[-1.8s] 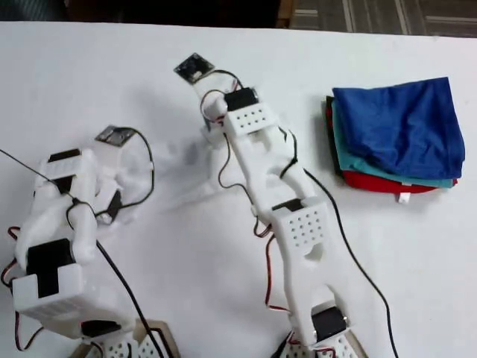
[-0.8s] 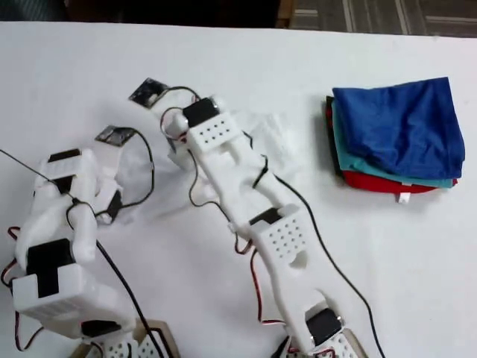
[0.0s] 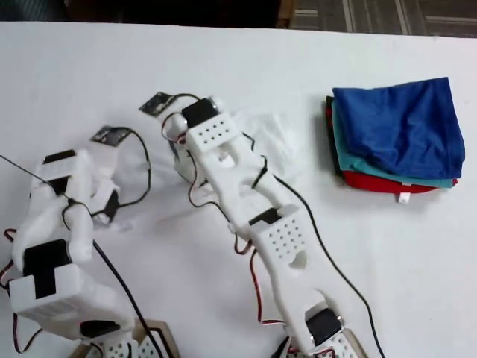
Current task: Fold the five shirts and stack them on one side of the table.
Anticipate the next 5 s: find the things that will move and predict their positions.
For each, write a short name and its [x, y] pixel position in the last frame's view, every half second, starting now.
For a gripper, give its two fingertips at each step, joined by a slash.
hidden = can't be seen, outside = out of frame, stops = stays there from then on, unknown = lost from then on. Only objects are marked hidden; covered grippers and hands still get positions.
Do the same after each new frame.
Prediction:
white shirt: [197, 173] [194, 175] [191, 176] [189, 176] [189, 176] [178, 177] [165, 177] [156, 177] [168, 175] [184, 170] [186, 167]
left gripper: [110, 199]/[117, 204] [99, 201]/[107, 204] [86, 200]/[99, 203] [81, 203]/[103, 203] [91, 202]/[111, 202] [74, 200]/[84, 203] [71, 190]/[77, 194] [92, 172]/[98, 176] [154, 156]/[160, 159] [215, 148]/[221, 152] [206, 155]/[214, 159]
right gripper: [191, 173]/[198, 168] [190, 173]/[198, 167] [227, 152]/[236, 147] [270, 166]/[279, 162] [283, 188]/[292, 184] [303, 185]/[312, 182] [316, 203]/[325, 201] [317, 238]/[326, 236] [318, 253]/[326, 251] stops

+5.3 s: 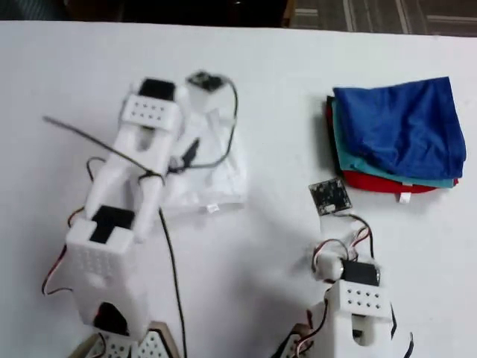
left gripper: [177, 163]/[185, 166] [208, 183]/[214, 186] [180, 174]/[186, 177] [151, 166]/[158, 168] [123, 157]/[130, 160] [127, 136]/[134, 138] [128, 150]/[135, 152] [122, 143]/[129, 145] [132, 167]/[139, 169] [147, 201]/[153, 204] [145, 197]/[152, 200]
right gripper: [318, 254]/[326, 252] [318, 254]/[326, 252] [284, 234]/[292, 231] [249, 214]/[257, 211] [215, 195]/[222, 190] [217, 189]/[224, 184] [232, 199]/[239, 195] [230, 167]/[238, 163] [221, 139]/[229, 135] [227, 136]/[234, 132] [235, 136]/[243, 133]

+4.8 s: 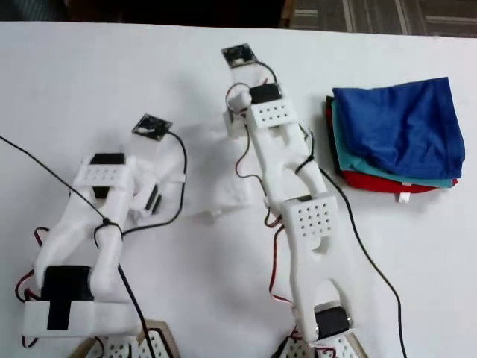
white shirt: [188, 170] [188, 170] [188, 172] [186, 175] [185, 179] [274, 142] [348, 119] [381, 119] [387, 119] [393, 119] [396, 120]
left gripper: [148, 204]/[154, 207] [141, 187]/[148, 190] [98, 181]/[105, 183] [94, 182]/[101, 183] stops
right gripper: [238, 136]/[246, 133] [231, 137]/[239, 134] [209, 162]/[229, 153] [206, 176]/[235, 163] [206, 182]/[215, 177] [289, 137]/[298, 135] [370, 103]/[377, 104] [419, 94]/[426, 98] [429, 99]/[436, 103] [438, 104]/[446, 108] [440, 108]/[449, 113]

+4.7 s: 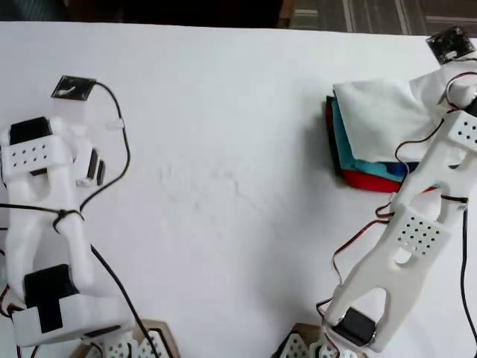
left gripper: [92, 180]/[99, 181] [92, 180]/[99, 181] [92, 180]/[99, 181] [92, 183]/[100, 185] [93, 188]/[100, 189] [96, 195]/[103, 197] [98, 203]/[105, 204] [106, 227]/[113, 228] [108, 234]/[116, 233] [143, 233]/[151, 235] [148, 242]/[155, 245]
right gripper: [442, 106]/[449, 110] [438, 109]/[449, 115] [435, 113]/[449, 120] [412, 114]/[425, 119] [385, 114]/[395, 117] [364, 132]/[372, 134] [354, 151]/[363, 151] [315, 198]/[324, 194] [309, 221]/[317, 219] [300, 226]/[308, 224] [299, 243]/[307, 241]

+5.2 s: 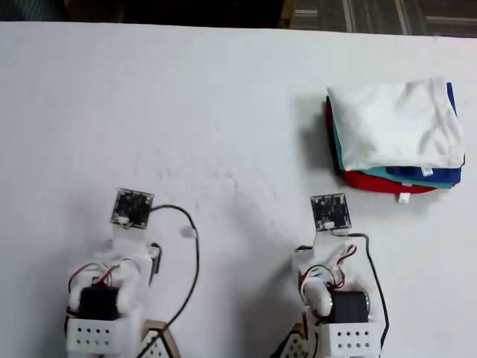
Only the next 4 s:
left gripper: [150, 246]/[157, 248] [156, 248]/[164, 250] [162, 249]/[169, 252] stops

